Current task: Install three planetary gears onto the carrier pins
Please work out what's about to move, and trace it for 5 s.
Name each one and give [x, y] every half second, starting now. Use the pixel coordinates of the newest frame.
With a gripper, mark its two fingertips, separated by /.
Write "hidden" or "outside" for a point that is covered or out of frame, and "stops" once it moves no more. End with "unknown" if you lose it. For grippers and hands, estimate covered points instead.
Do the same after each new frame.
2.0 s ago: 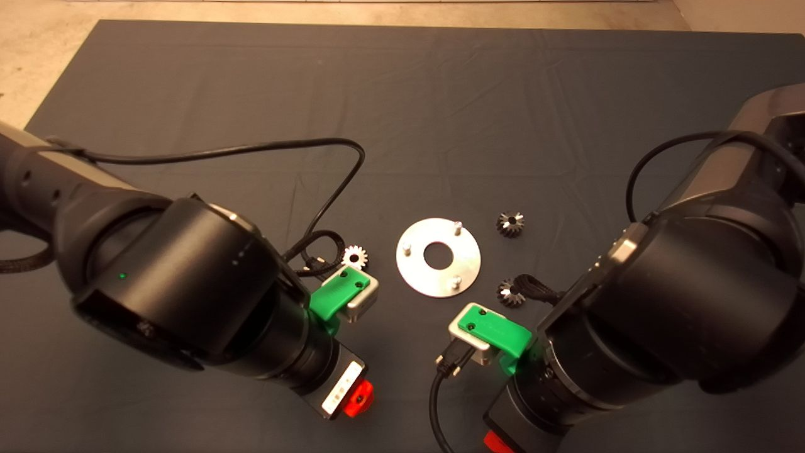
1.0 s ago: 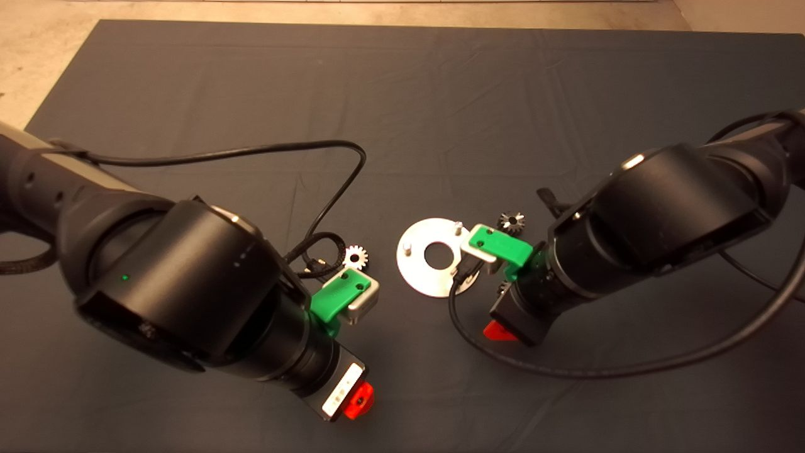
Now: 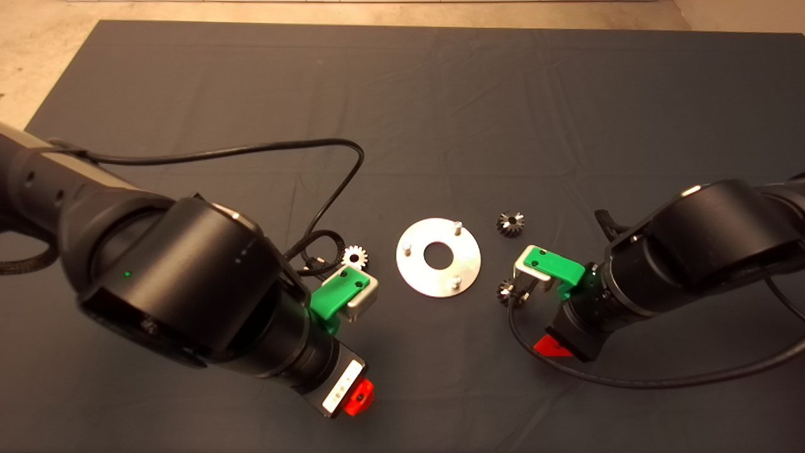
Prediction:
robot's right gripper: [541, 347]/[561, 314] [541, 332]/[560, 299] [536, 313]/[555, 281] [517, 302]/[535, 271] [509, 306]/[527, 275] [508, 317]/[526, 286] [502, 314]/[519, 283] [491, 309]/[508, 277] stops

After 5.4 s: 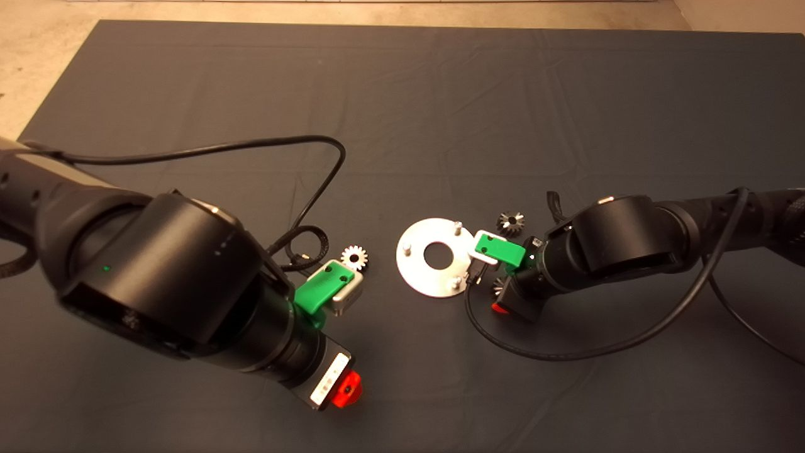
small metal gear: [506, 288] [505, 289] [504, 289] [503, 289] [503, 290] [502, 291] [500, 291] [499, 291] [499, 291] [498, 289] [490, 278]

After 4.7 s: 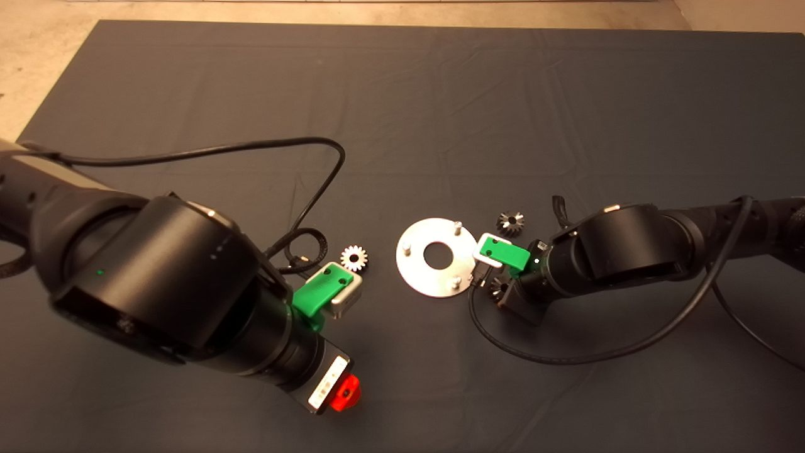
small metal gear: [497, 287] [485, 271] [473, 264] [468, 266] [464, 268] [459, 269] [459, 272] [453, 278] [446, 281] [450, 278] [459, 272]
robot's right gripper: [502, 301]/[511, 283] [487, 283]/[496, 266] [474, 276]/[483, 258] [464, 278]/[474, 260] [460, 281]/[469, 263] [459, 284]/[468, 266] [459, 286]/[468, 267] [458, 292]/[467, 273] [448, 295]/[456, 276] [449, 293]/[458, 275] [460, 287]/[469, 269]

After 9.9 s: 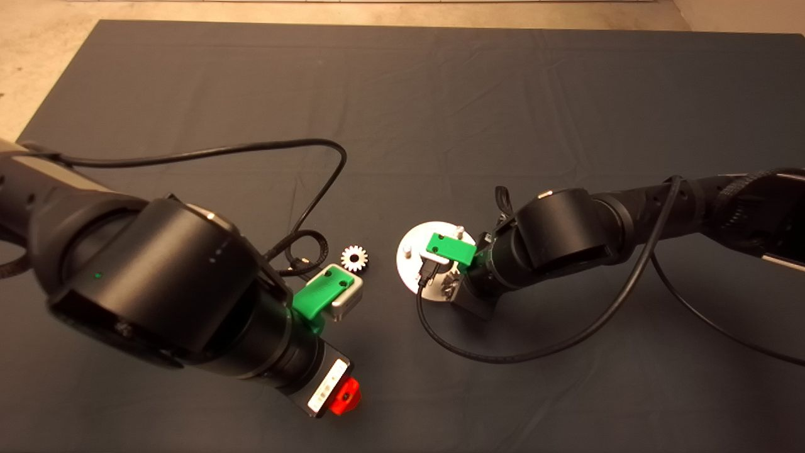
robot's right gripper: [456, 299]/[464, 280] [457, 301]/[464, 282] [457, 302]/[466, 280] [455, 302]/[468, 272] [457, 267]/[474, 233] [490, 244]/[510, 210] [523, 228]/[545, 198] [525, 236]/[547, 207] [513, 235]/[534, 207] stops

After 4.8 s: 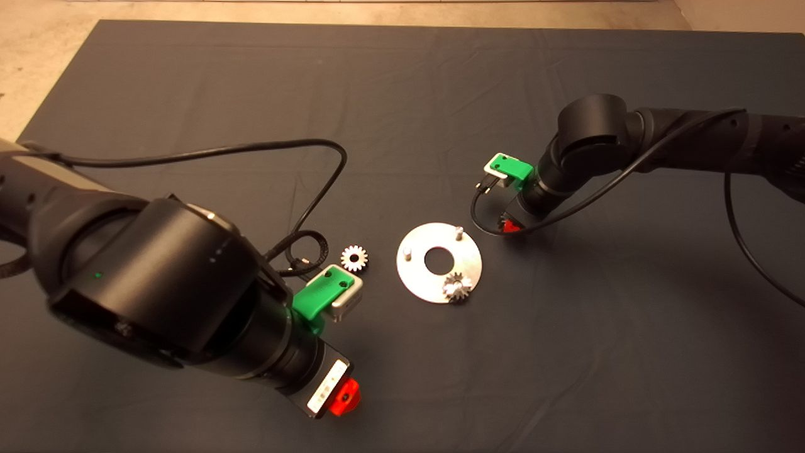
small metal gear: [509, 224] [511, 223] [512, 223] [512, 223] [512, 223] [511, 223] [507, 226] [496, 217] [480, 212] [465, 217] [465, 220]
robot's right gripper: [511, 230]/[533, 204] [512, 228]/[531, 206] [512, 226]/[527, 209] [513, 226]/[525, 211] [513, 225]/[524, 212] [514, 226]/[524, 214] [509, 230]/[518, 219] [504, 221]/[513, 210] [469, 216]/[478, 203] [466, 217]/[475, 204] [468, 222]/[477, 209]

